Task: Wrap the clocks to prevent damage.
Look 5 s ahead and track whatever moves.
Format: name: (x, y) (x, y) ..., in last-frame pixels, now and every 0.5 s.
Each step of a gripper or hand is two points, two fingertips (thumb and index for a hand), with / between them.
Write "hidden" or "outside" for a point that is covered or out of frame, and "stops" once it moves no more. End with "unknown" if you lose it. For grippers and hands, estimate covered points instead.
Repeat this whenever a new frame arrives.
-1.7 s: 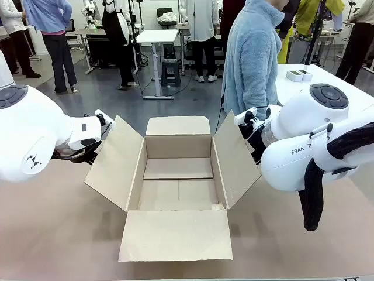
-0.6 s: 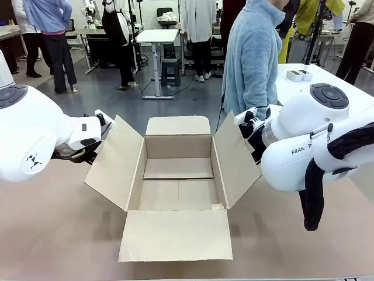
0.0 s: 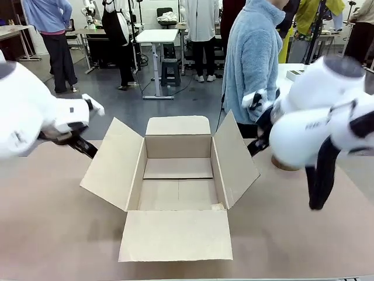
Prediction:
small white clock: (295, 76) (295, 76) (295, 76) (295, 76) (295, 76) (298, 75) (310, 73) hidden hidden hidden hidden
hand on the left: outside outside (267, 139)/(264, 146) (266, 139)/(262, 145) (265, 139)/(261, 145) (264, 139)/(260, 146) (260, 140)/(256, 146) (257, 140)/(253, 146) (260, 139)/(257, 146) (267, 139)/(264, 146) (269, 138)/(265, 144)
hand on the right: outside outside outside outside outside (293, 79)/(302, 72) (306, 77)/(316, 70) outside outside (315, 74)/(323, 71) (308, 72)/(315, 68)
robot's left gripper: (100, 161)/(81, 149) (73, 103)/(51, 87) (69, 83)/(45, 68) (74, 90)/(57, 78) (76, 86)/(71, 75) (58, 78)/(56, 71) (49, 82)/(50, 76) (55, 83)/(55, 77) (54, 82)/(54, 79) stops
robot's right gripper: (266, 145)/(246, 158) (291, 86)/(264, 100) (290, 73)/(261, 91) (287, 67)/(264, 80) (296, 73)/(286, 82) (303, 95)/(296, 103) (307, 97)/(299, 105) (306, 98)/(298, 107) (303, 102)/(300, 106) (300, 106)/(300, 106) (301, 106)/(301, 106)

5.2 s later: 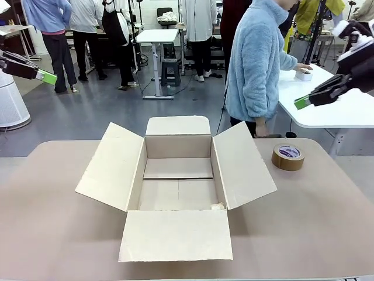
robot's left gripper: (58, 81)/(58, 80) (100, 96)/(100, 96) (101, 137)/(101, 137) (100, 137)/(100, 137) (104, 148)/(104, 148) (106, 161)/(105, 160) (101, 169)/(100, 168) (111, 177)/(110, 177) stops
robot's right gripper: (291, 107)/(291, 108) (230, 130)/(229, 131) (244, 150)/(243, 150) (241, 150)/(241, 150) (239, 156)/(238, 157) (246, 165)/(245, 165) (255, 169)/(254, 169) (248, 179)/(247, 179) stops

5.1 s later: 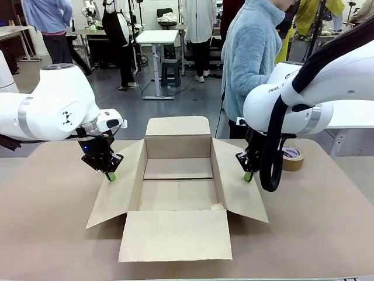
hand on the left: outside outside (290, 60)/(294, 60) (319, 85)/(323, 87) (345, 105)/(349, 108) (355, 103)/(363, 105) (361, 102)/(370, 108) outside outside outside outside

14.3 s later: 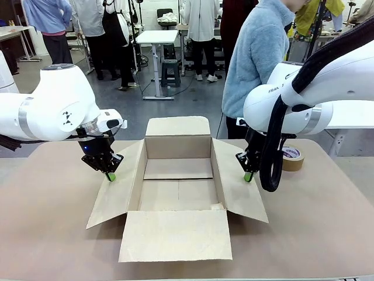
bubble wrap bundle: hidden hidden hidden (217, 98) (201, 94) (185, 90) (170, 106) (177, 173) stops
hand on the left: outside outside outside (208, 91)/(199, 102) (192, 87)/(182, 99) (176, 82)/(165, 95) (156, 98)/(144, 115) (167, 162)/(152, 181) (157, 154)/(147, 169) (147, 147)/(141, 157) (138, 140)/(137, 148)
hand on the right: outside outside outside (225, 87)/(234, 95) (214, 86)/(220, 94) (204, 84)/(207, 92) (194, 98)/(196, 107) (193, 161)/(202, 174) outside outside outside
robot's left gripper: (113, 178)/(112, 178) (113, 178)/(112, 178) (113, 178)/(112, 178) (113, 178)/(112, 178) (113, 178)/(112, 178) (113, 178)/(112, 178) (113, 178)/(112, 178) (113, 178)/(112, 178) (113, 178)/(112, 178) (111, 173)/(110, 173) (72, 154)/(72, 154)
robot's right gripper: (248, 180)/(247, 180) (248, 180)/(247, 180) (248, 180)/(247, 180) (248, 180)/(247, 180) (248, 180)/(247, 180) (248, 180)/(247, 180) (248, 180)/(247, 180) (248, 180)/(247, 180) (248, 180)/(247, 180) (249, 177)/(248, 177) (298, 151)/(297, 152)

